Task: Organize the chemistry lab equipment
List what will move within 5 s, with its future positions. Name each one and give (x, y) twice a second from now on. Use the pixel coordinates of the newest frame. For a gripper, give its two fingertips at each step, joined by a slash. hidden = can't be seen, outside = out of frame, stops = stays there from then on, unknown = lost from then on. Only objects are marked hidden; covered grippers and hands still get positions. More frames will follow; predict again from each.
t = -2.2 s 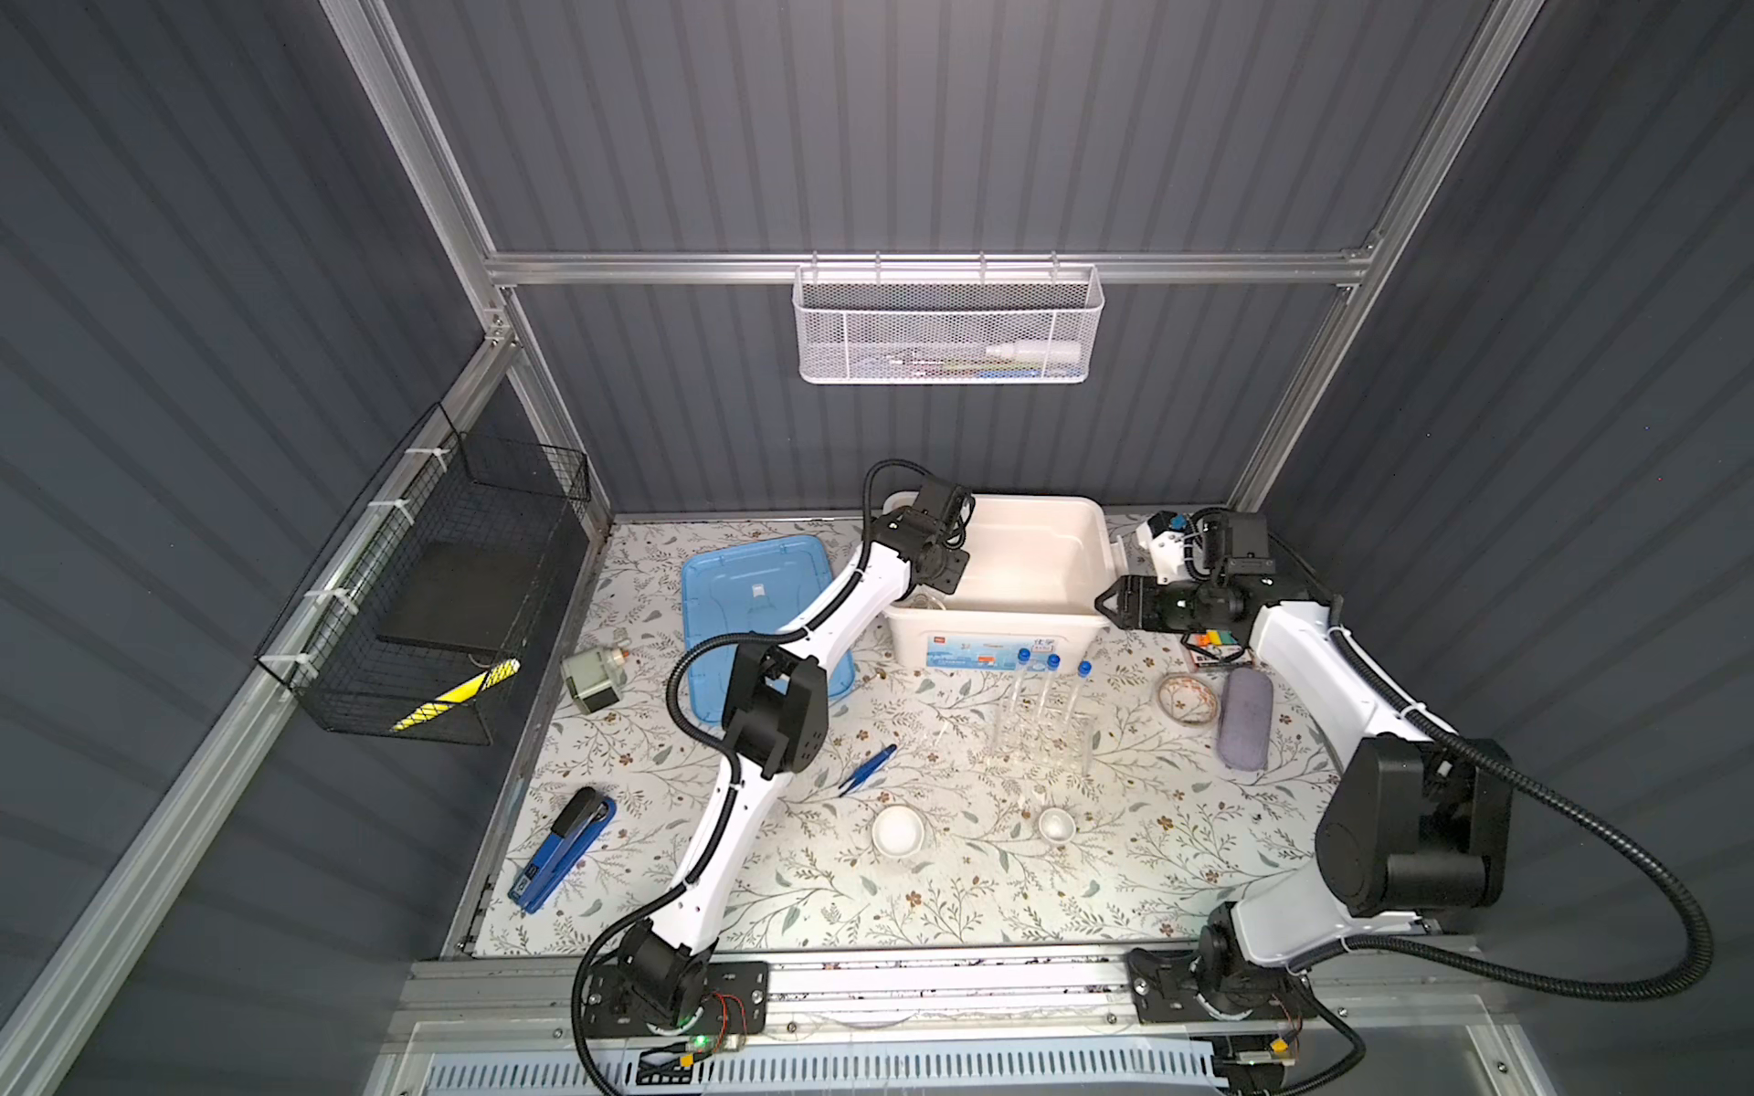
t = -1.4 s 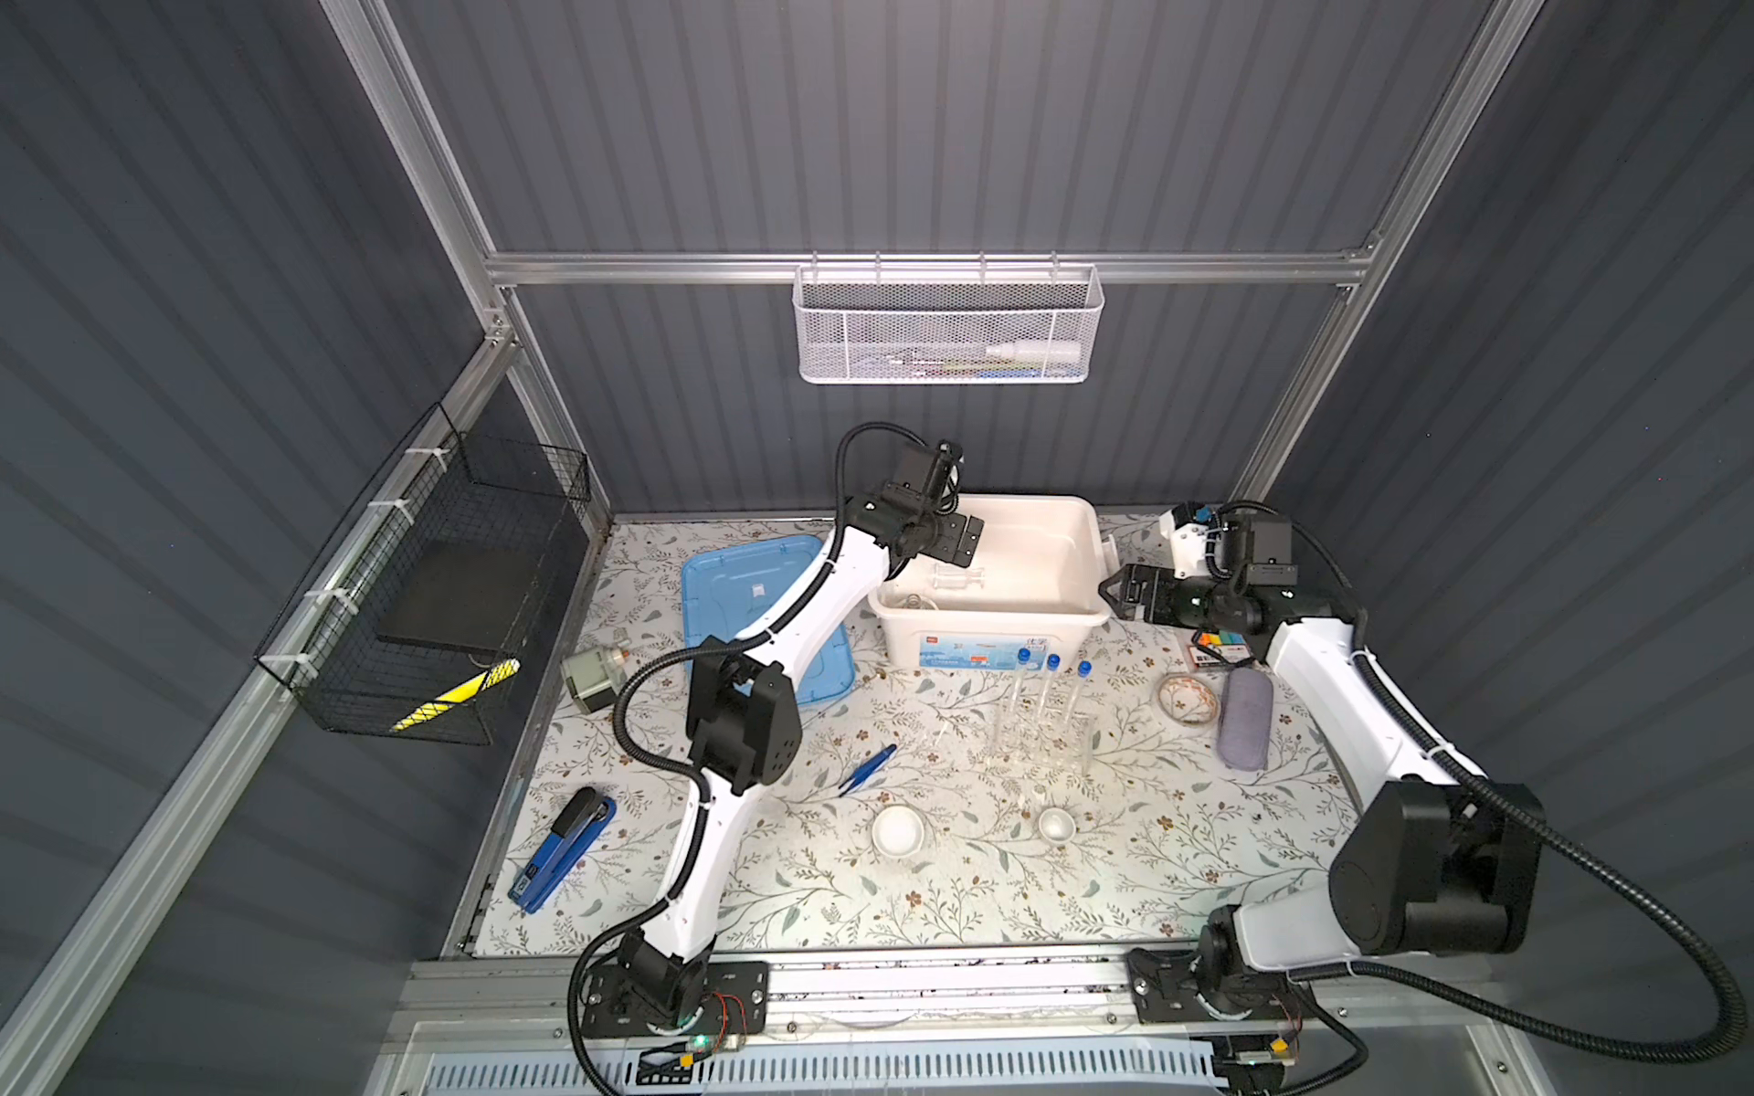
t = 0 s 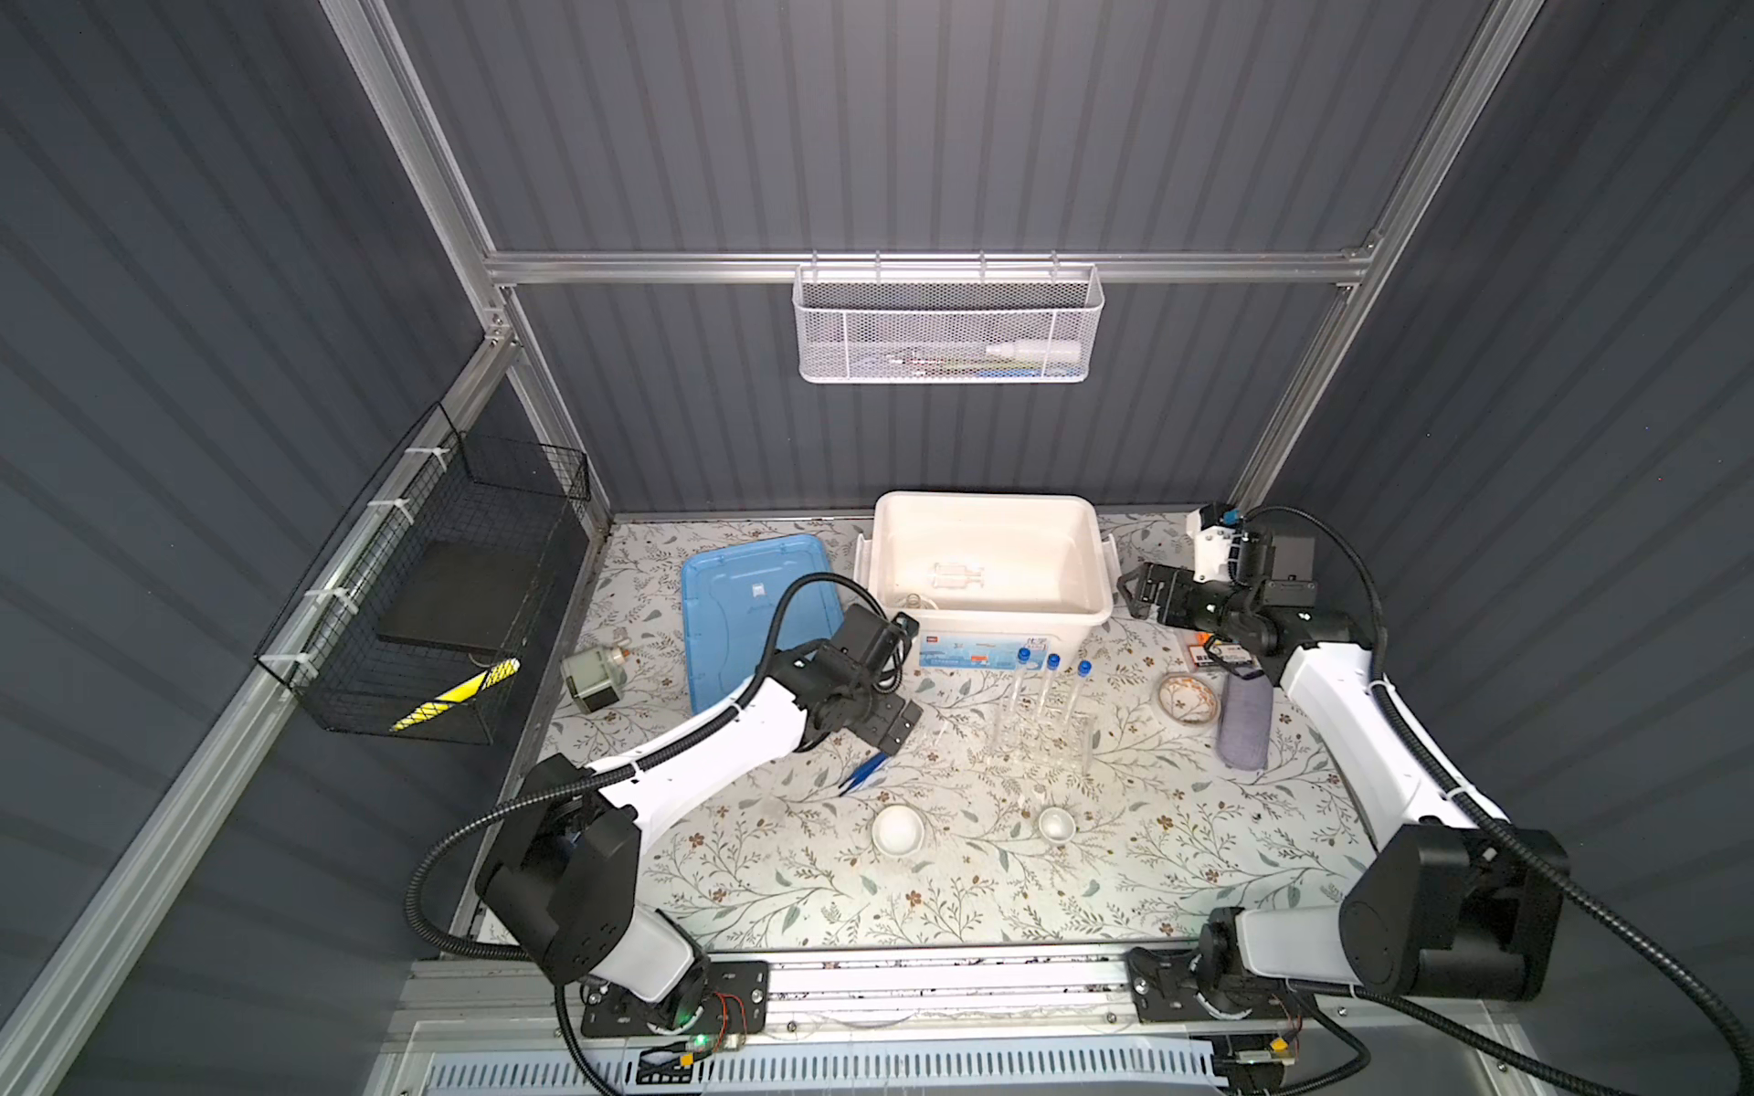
left gripper: (893, 753)/(918, 718) (903, 795)/(931, 758) (913, 840)/(945, 802) (922, 859)/(951, 820) (930, 858)/(951, 817) (937, 857)/(948, 820) (936, 852)/(946, 823) (933, 854)/(944, 826) (932, 853)/(943, 826) (942, 827)/(953, 799) (951, 740)/(962, 704)

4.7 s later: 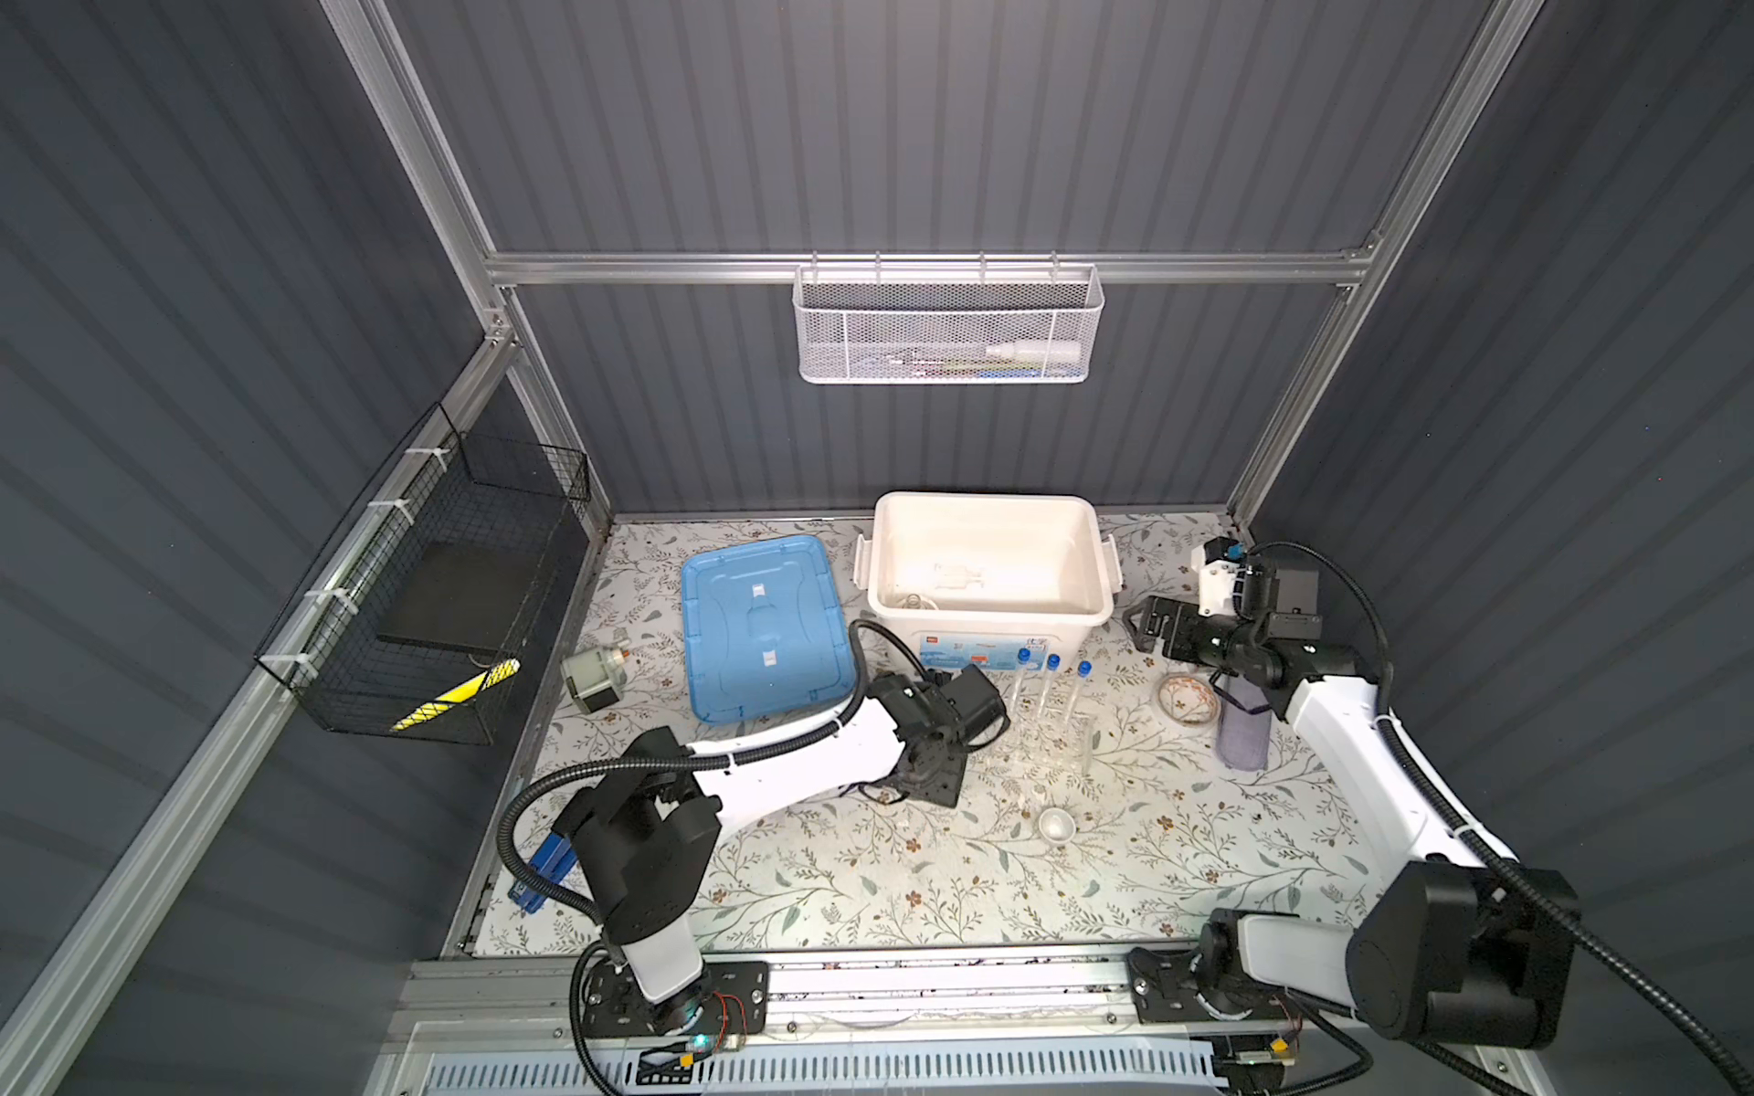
left gripper: (951, 806)/(962, 775) (951, 682)/(962, 641) (951, 589)/(962, 548) (964, 581)/(975, 544) (977, 601)/(987, 570) (979, 609)/(990, 583) (981, 611)/(992, 589) (984, 614)/(997, 594) (997, 611)/(1003, 579) (978, 588)/(987, 547) (938, 580)/(947, 532)
right gripper: (1124, 614)/(1135, 644) (1118, 611)/(1132, 644) (1113, 608)/(1129, 641) (1107, 608)/(1126, 640) (1106, 606)/(1124, 636) (1104, 606)/(1124, 636) (1104, 606)/(1124, 636) (1110, 606)/(1126, 636) (1143, 634)/(1157, 664) (1112, 709)/(1126, 739) (1081, 769)/(1091, 801)

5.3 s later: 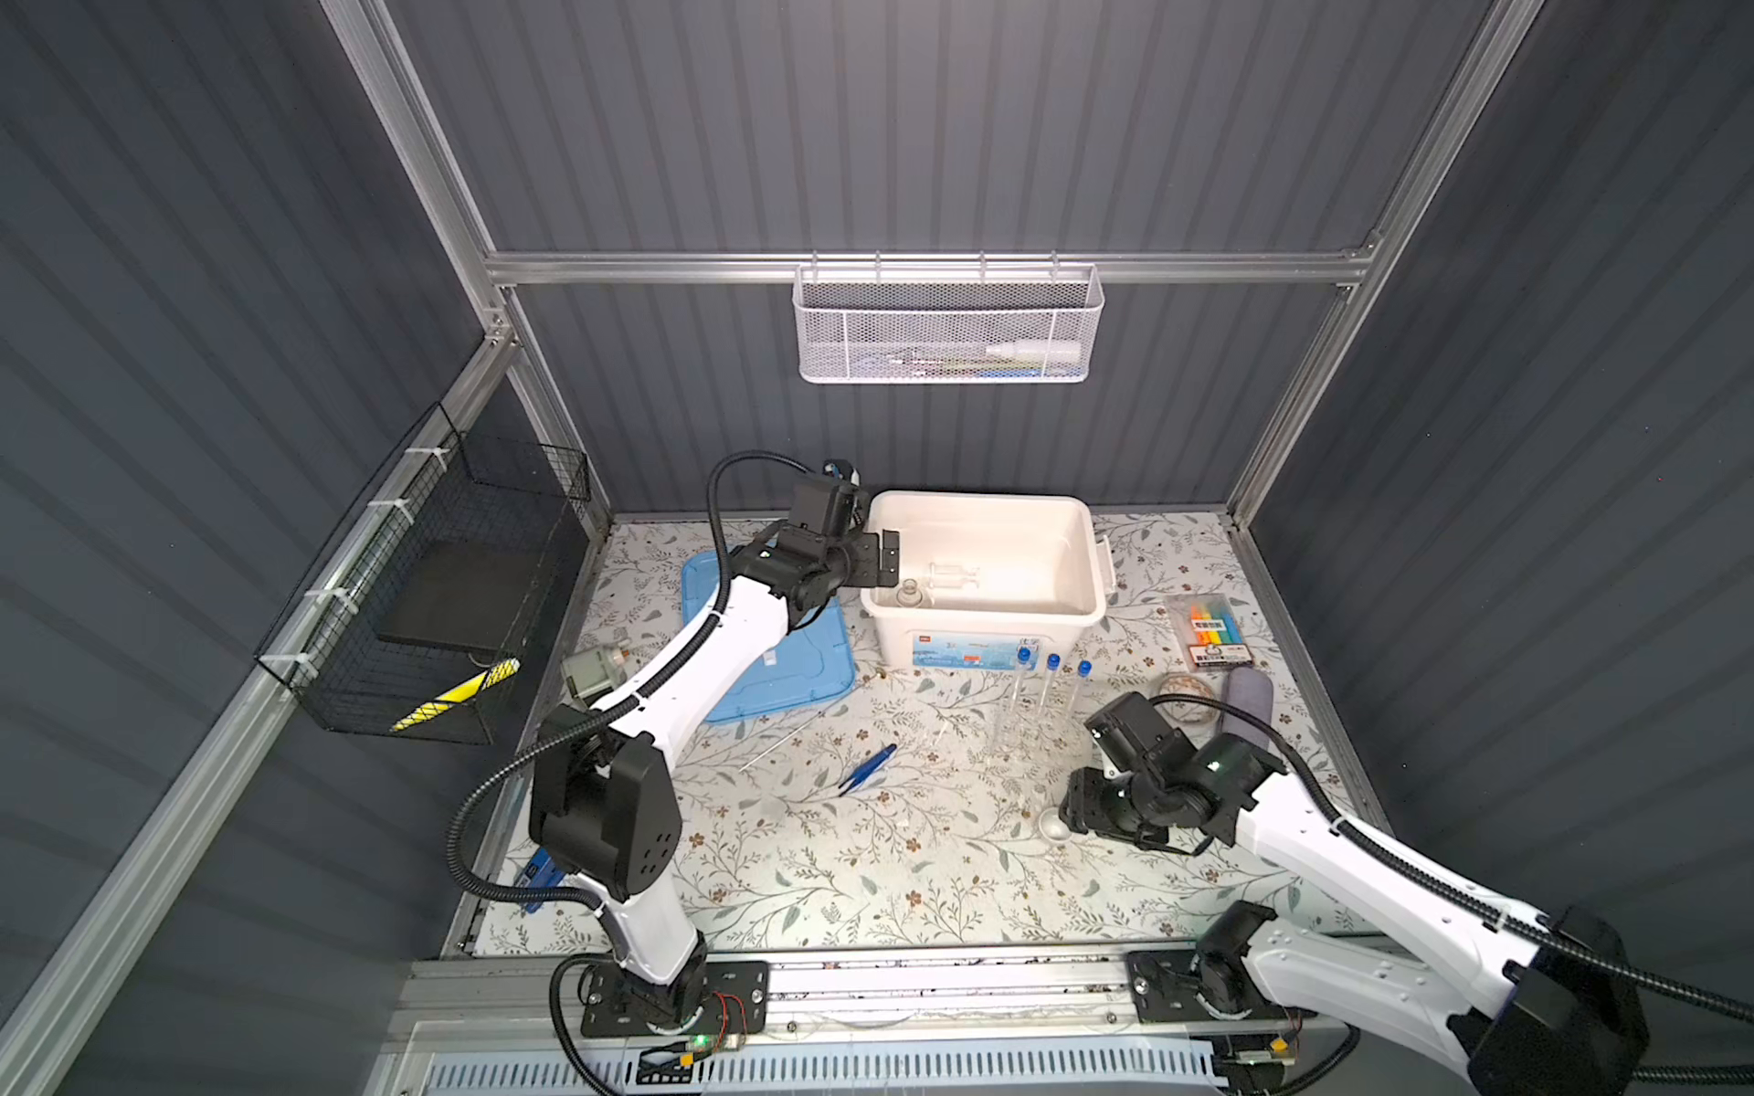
small white crucible: (1052, 822) (1052, 822) (1052, 822) (1049, 809) (1047, 743) (1060, 640) (1050, 571) (1027, 560) (1014, 572) (1005, 584) (1001, 593)
left gripper: (893, 586)/(899, 537) (886, 598)/(887, 549) (884, 603)/(884, 553) (889, 600)/(890, 550) (896, 597)/(898, 550) (906, 601)/(908, 556) (939, 611)/(945, 565) (946, 612)/(954, 565) (924, 609)/(930, 560) (912, 615)/(917, 566) (905, 627)/(911, 578)
right gripper: (1063, 797)/(1066, 830) (1058, 801)/(1060, 834) (1055, 804)/(1058, 834) (1052, 796)/(1058, 823) (1050, 735)/(1061, 761) (1064, 633)/(1077, 658) (1058, 562)/(1067, 585) (1033, 549)/(1041, 571) (1019, 561)/(1025, 583) (1010, 573)/(1016, 593) (1004, 582)/(1010, 601)

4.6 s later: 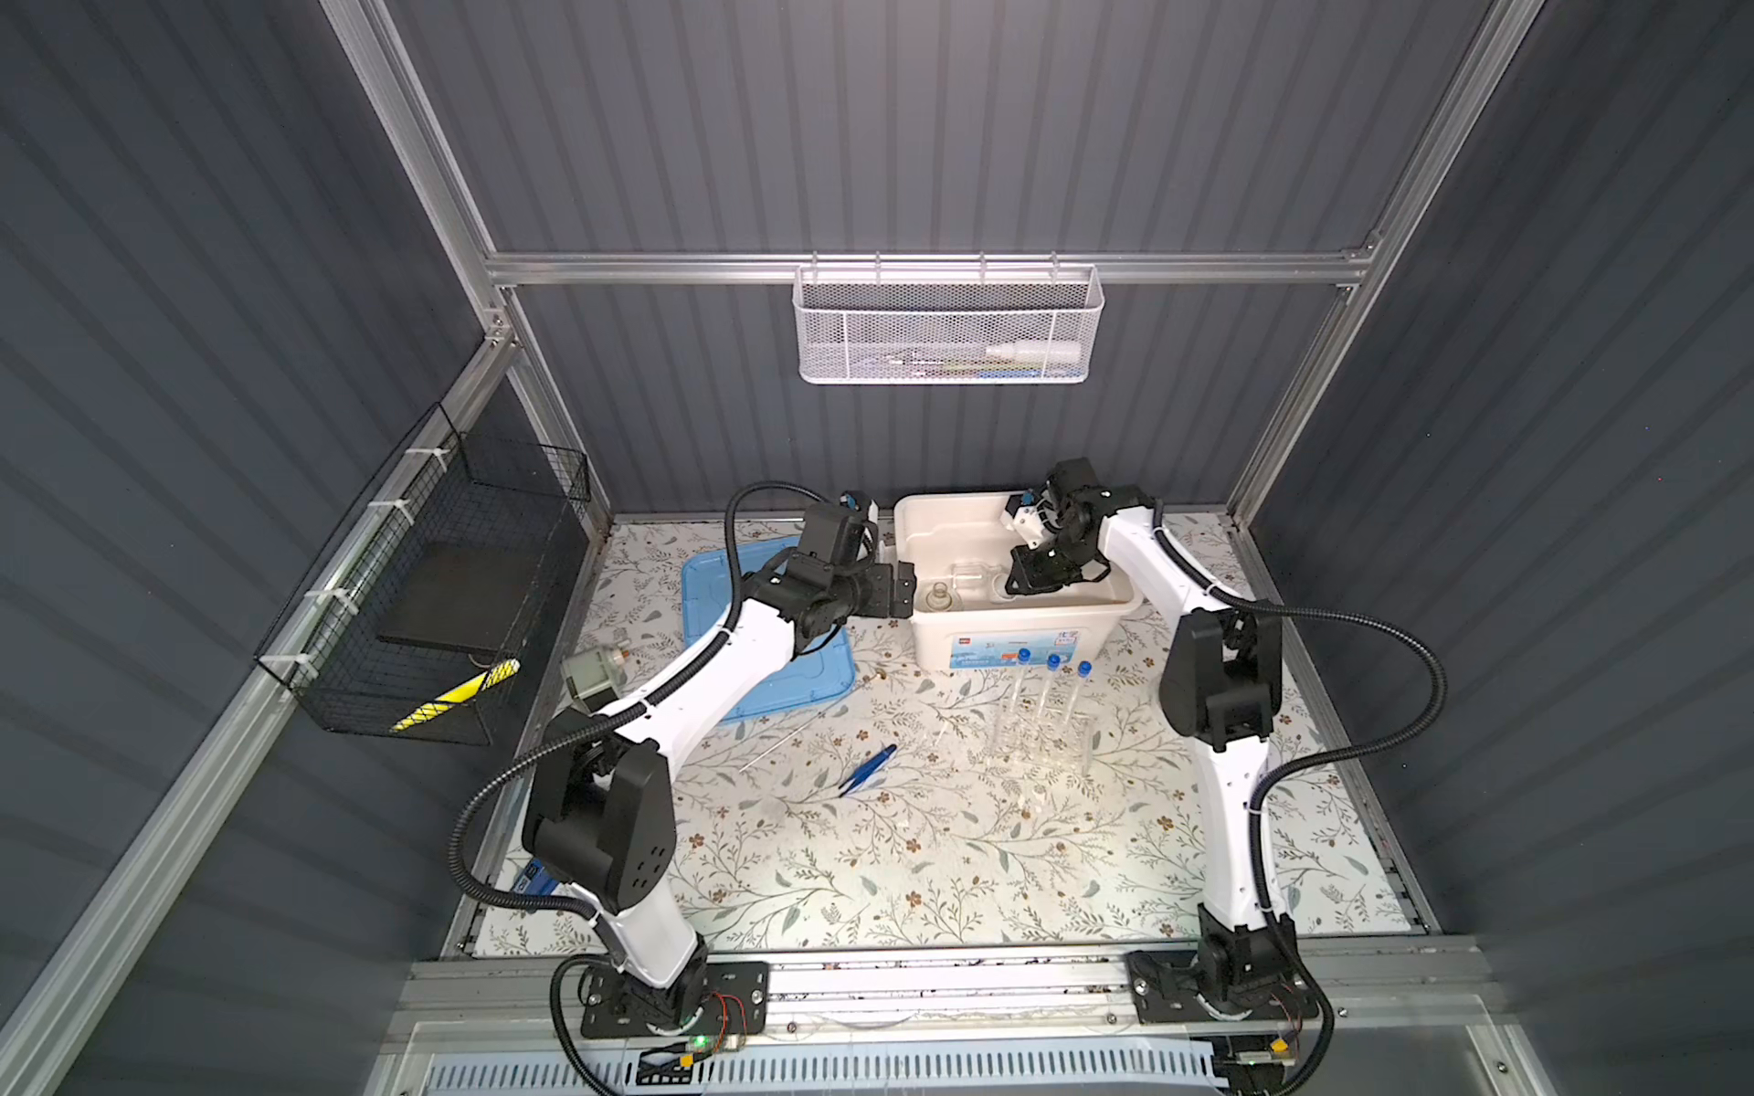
blue tweezers: (866, 770) (866, 770) (866, 770) (866, 770) (866, 770) hidden hidden hidden hidden (924, 652) hidden
left gripper: (910, 616)/(915, 567) (904, 630)/(910, 581) (882, 668)/(886, 620) (871, 715)/(878, 668) (882, 767)/(896, 723) (880, 789)/(898, 745) (880, 792)/(895, 759) (886, 778)/(898, 753) (898, 746)/(908, 724) (926, 679)/(934, 658) (978, 606)/(986, 590)
right gripper: (1009, 575)/(1014, 595) (1003, 584)/(1009, 603) (1001, 577)/(1005, 599) (998, 566)/(1005, 590) (998, 549)/(1015, 571) (1006, 539)/(1026, 563) (1019, 534)/(1041, 561) (1044, 536)/(1066, 565) (1075, 540)/(1095, 572) (1110, 555)/(1123, 584) (1108, 579)/(1120, 598)

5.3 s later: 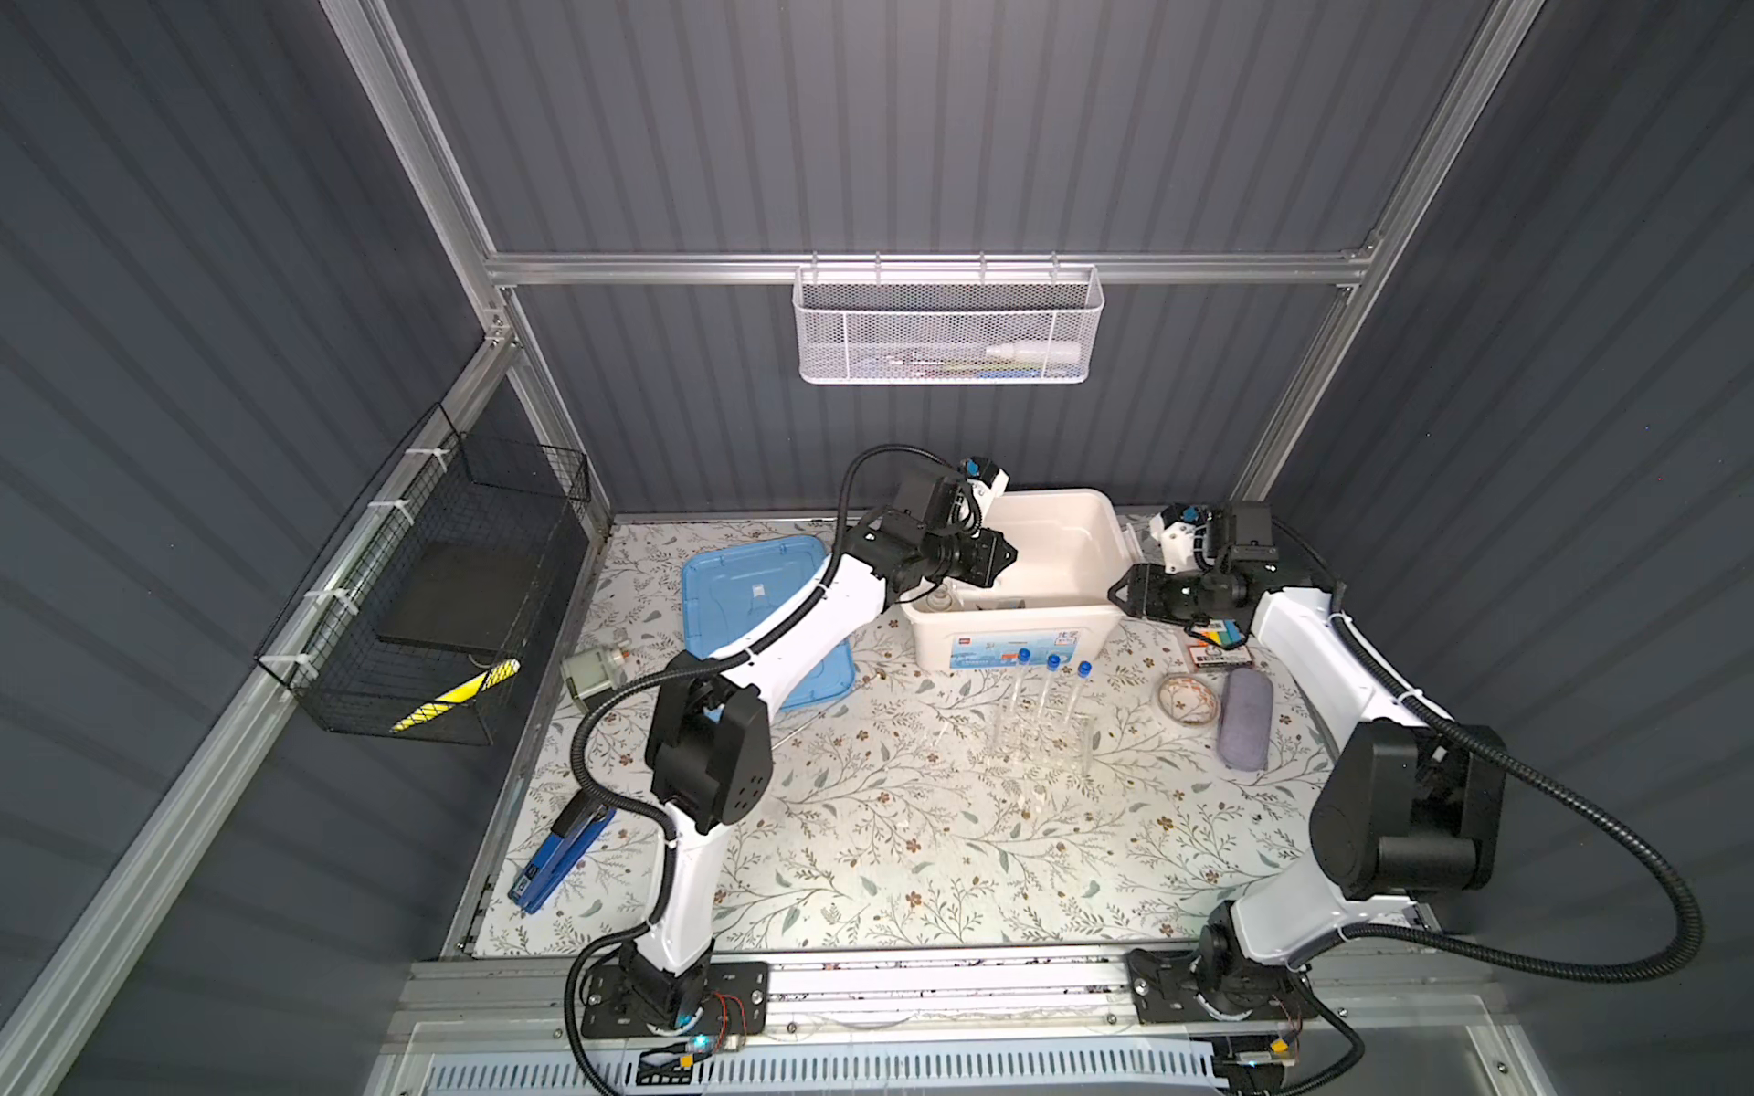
thin metal spatula: (817, 775) (817, 775) (817, 775) (817, 775) (817, 775) (817, 775) (817, 775) (817, 775) (837, 786) (857, 794) (862, 788)
left gripper: (1006, 567)/(1014, 553) (1022, 570)/(1030, 556) (973, 595)/(995, 553) (874, 684)/(884, 638) (838, 735)/(843, 697) (837, 743)/(842, 706) (841, 745)/(845, 712) (846, 743)/(849, 720) (871, 758)/(876, 740) stops

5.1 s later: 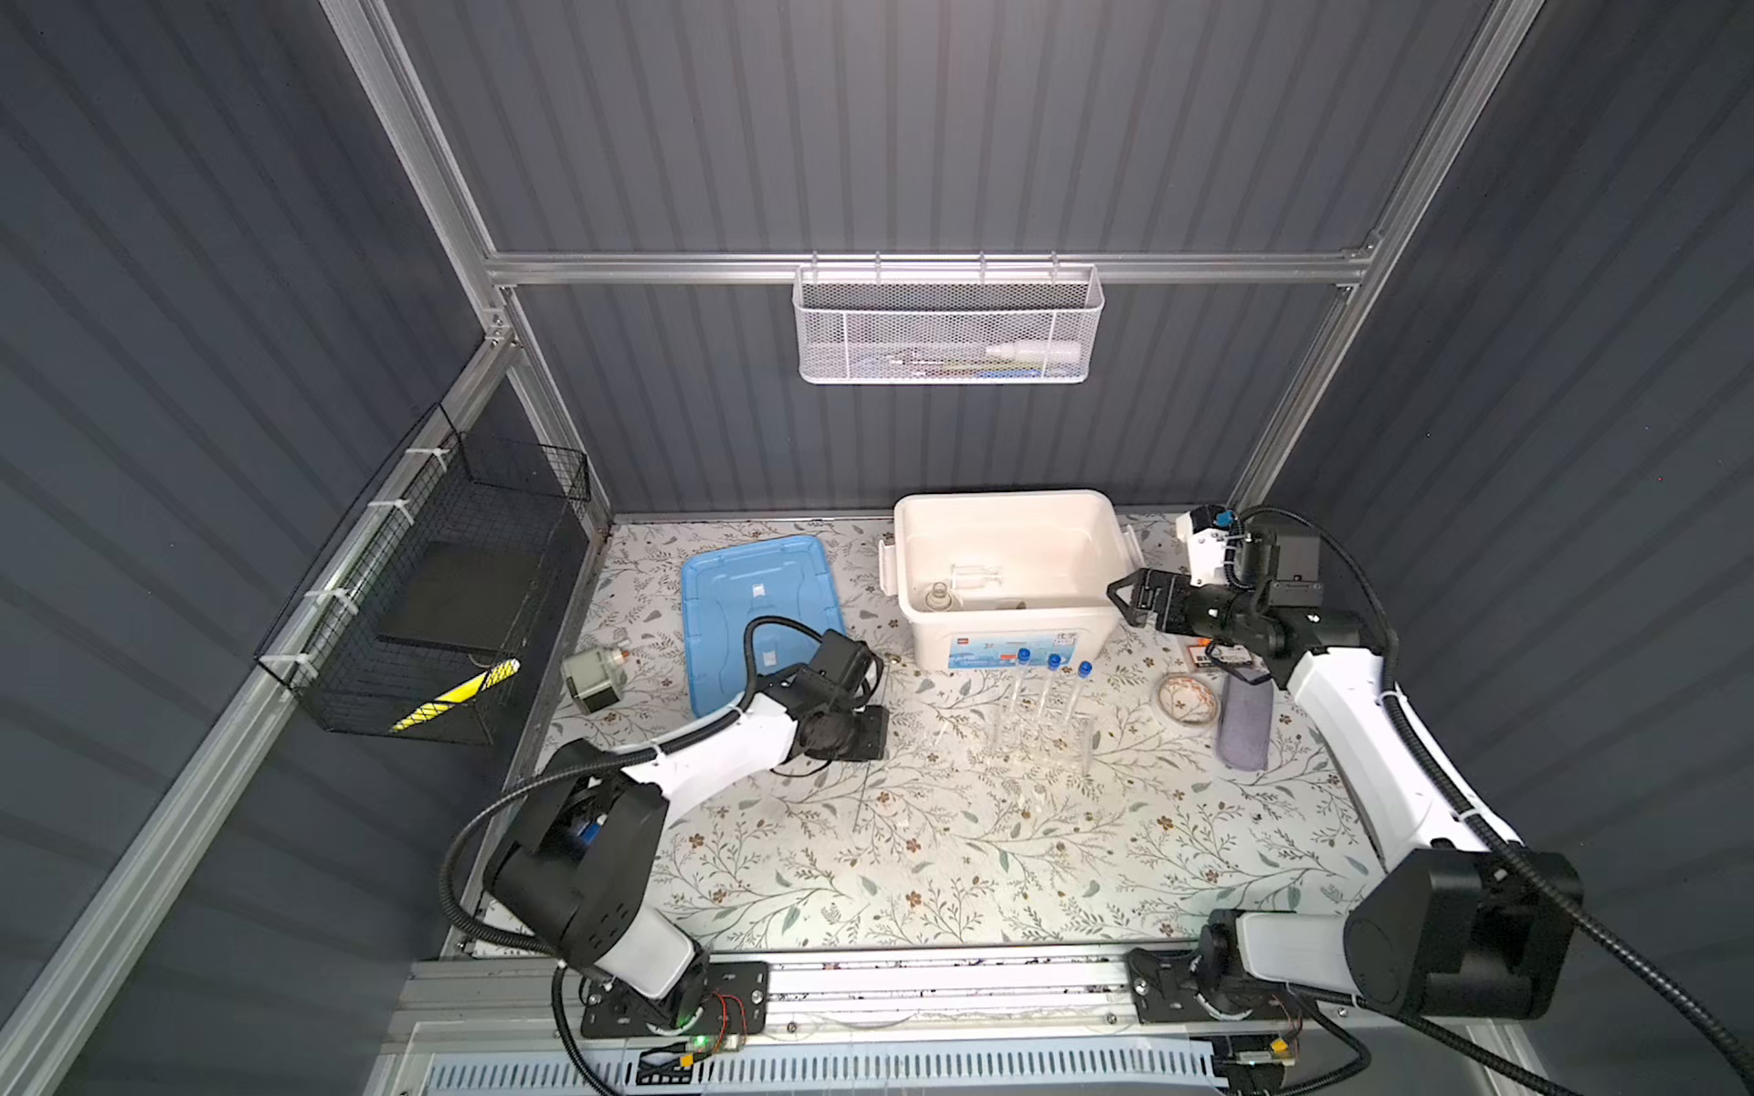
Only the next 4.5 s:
thin metal spatula: (863, 786) (876, 709) (955, 574) (1021, 485) (1033, 498) (1033, 531) (1038, 565) (1040, 587) (1042, 602) (1042, 606)
left gripper: (877, 753)/(882, 740) (877, 700)/(882, 686) (939, 604)/(946, 592) (992, 536)/(999, 526) (1006, 544)/(1011, 535) (1007, 573)/(1013, 564) (1011, 602)/(1016, 593) (1009, 610)/(1015, 600) (1010, 612)/(1024, 599) (1001, 593)/(1025, 565)

